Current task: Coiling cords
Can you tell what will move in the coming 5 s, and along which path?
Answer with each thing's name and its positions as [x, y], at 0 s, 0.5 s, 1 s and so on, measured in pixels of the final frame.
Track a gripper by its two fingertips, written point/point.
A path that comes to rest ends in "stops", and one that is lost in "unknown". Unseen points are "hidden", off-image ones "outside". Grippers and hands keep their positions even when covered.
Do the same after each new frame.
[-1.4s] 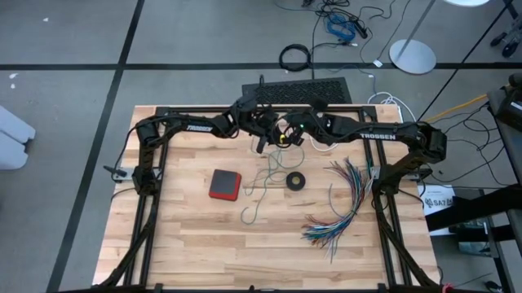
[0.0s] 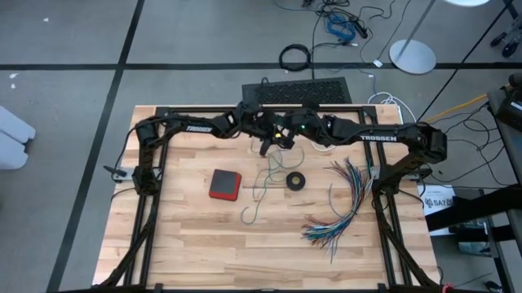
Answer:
green spool: [275, 119] [274, 113] [273, 107] [272, 104] [270, 106] [268, 108] [266, 110] [264, 113] [262, 119] [260, 127] [258, 133]
robot's left gripper: [290, 142]/[290, 142] [292, 134]/[292, 134] [285, 125]/[285, 125] [276, 118]/[277, 122] [273, 123]/[272, 128] [269, 124]/[269, 128] [271, 142]/[270, 147] [276, 140]/[275, 148] [278, 142]/[278, 151] [281, 149]/[280, 157] [281, 148]/[281, 156]
robot's right gripper: [283, 118]/[283, 118] [282, 111]/[282, 111] [276, 107]/[276, 107] [267, 103]/[267, 103] [264, 105]/[264, 105] [262, 107]/[262, 107] [263, 109]/[263, 109] [261, 112]/[261, 112] [259, 115]/[259, 115] [255, 124]/[255, 124] [254, 128]/[254, 128]

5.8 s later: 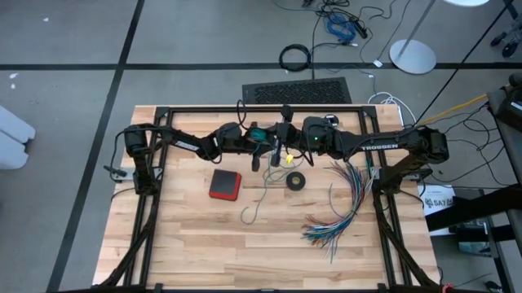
green spool: [258, 135] [260, 139] [270, 138] [279, 137] [285, 136] [283, 131] [278, 121] [274, 117] [270, 115] [266, 113] [264, 110]
robot's left gripper: [278, 147]/[278, 147] [272, 138]/[272, 138] [266, 135]/[266, 135] [264, 128]/[264, 128] [260, 124]/[260, 124] [261, 124]/[261, 124] [267, 130]/[267, 130] [269, 127]/[269, 127] [268, 135]/[268, 135] [267, 132]/[267, 132] [272, 125]/[272, 125]
robot's right gripper: [255, 130]/[255, 130] [258, 136]/[258, 136] [271, 129]/[271, 129] [282, 137]/[282, 137] [290, 133]/[290, 133] [291, 128]/[291, 128] [286, 116]/[286, 116] [278, 113]/[278, 113] [272, 111]/[272, 111] [270, 109]/[270, 109] [267, 108]/[267, 108]

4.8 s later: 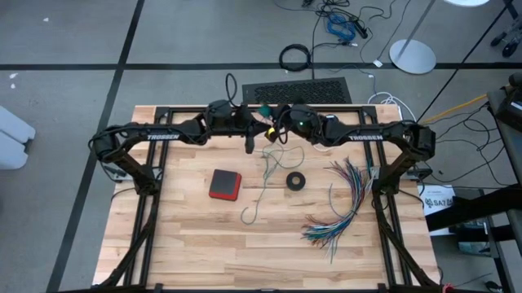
green spool: [264, 111] [263, 110] [262, 110] [264, 110] [266, 110] [268, 112] [270, 114] [270, 117] [271, 120] [274, 125] [281, 132]
robot's left gripper: [271, 127]/[271, 127] [271, 125]/[271, 125] [271, 124]/[271, 124] [269, 125]/[269, 125] [270, 119]/[271, 122] [269, 118]/[270, 121] [272, 124]/[272, 127] [269, 126]/[269, 129] [270, 132]/[270, 134] [266, 128]/[266, 128] [261, 120]/[261, 120]
robot's right gripper: [267, 108]/[267, 108] [264, 110]/[264, 110] [261, 109]/[261, 109] [264, 107]/[264, 107] [264, 110]/[264, 110] [266, 110]/[266, 110] [267, 112]/[267, 112] [268, 115]/[268, 115] [268, 115]/[268, 115] [273, 121]/[273, 121] [284, 129]/[284, 129]

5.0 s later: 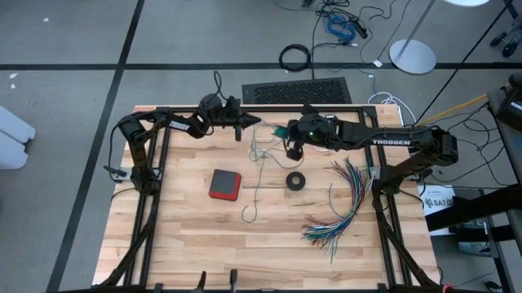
green spool: [281, 132] [285, 130] [283, 127] [276, 123] [271, 118] [268, 117] [267, 117] [271, 118] stops
robot's left gripper: [261, 120]/[261, 120] [261, 117]/[261, 117] [263, 120]/[263, 120] [275, 127]/[275, 127] [279, 133]/[279, 133] [278, 134]/[278, 134] [275, 129]/[275, 129] [271, 122]/[271, 122] [268, 118]/[268, 119] [269, 118]/[270, 122] [279, 125]/[279, 130]
robot's right gripper: [284, 129]/[284, 129] [293, 127]/[293, 127] [290, 123]/[290, 123] [284, 119]/[284, 119] [276, 115]/[276, 115] [270, 115]/[270, 115] [266, 117]/[266, 117] [275, 116]/[275, 116] [279, 122]/[279, 122] [277, 121]/[277, 121] [279, 117]/[279, 117]

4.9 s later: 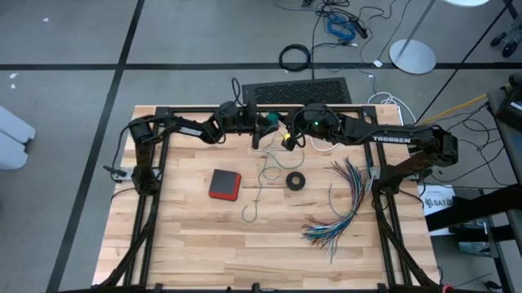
green spool: [272, 119] [274, 116] [274, 116] [274, 116] [274, 116] [274, 117] [274, 118] [274, 119] [279, 125] [284, 131] [287, 139]
robot's left gripper: [277, 124]/[278, 129] [283, 127]/[283, 132] [288, 129]/[289, 134] [292, 137]/[292, 142] [292, 138]/[292, 145] [296, 140]/[295, 148] [297, 140]/[297, 143] [294, 138]/[294, 138] [287, 132]/[287, 132] [283, 131]/[283, 131] [280, 131]/[280, 131]
robot's right gripper: [278, 118]/[278, 118] [280, 115]/[280, 115] [279, 115]/[279, 115] [280, 115]/[280, 115] [280, 116]/[280, 116] [280, 116]/[280, 116] [280, 116]/[280, 116] [280, 118]/[280, 118] [286, 124]/[286, 124] [297, 126]/[297, 126] [294, 135]/[294, 135]

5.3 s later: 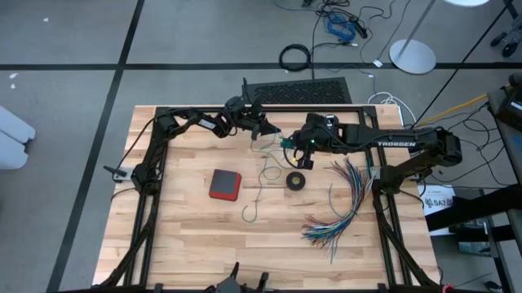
green spool: [286, 143] [294, 137] [293, 130] [292, 122] [287, 118] [281, 118] [278, 111] [276, 102] [276, 100] stops
robot's left gripper: [280, 131]/[280, 131] [280, 129]/[280, 129] [282, 130]/[282, 130] [283, 128]/[283, 128] [287, 133]/[287, 133] [289, 131]/[289, 131] [290, 124]/[290, 124] [287, 115]/[287, 116] stops
robot's right gripper: [294, 141]/[294, 141] [304, 134]/[304, 134] [306, 125]/[306, 125] [306, 118]/[306, 118] [301, 114]/[301, 114] [293, 113]/[293, 113] [289, 112]/[289, 112] [282, 106]/[282, 106] [280, 105]/[280, 105] [280, 102]/[280, 102] [277, 97]/[277, 97]

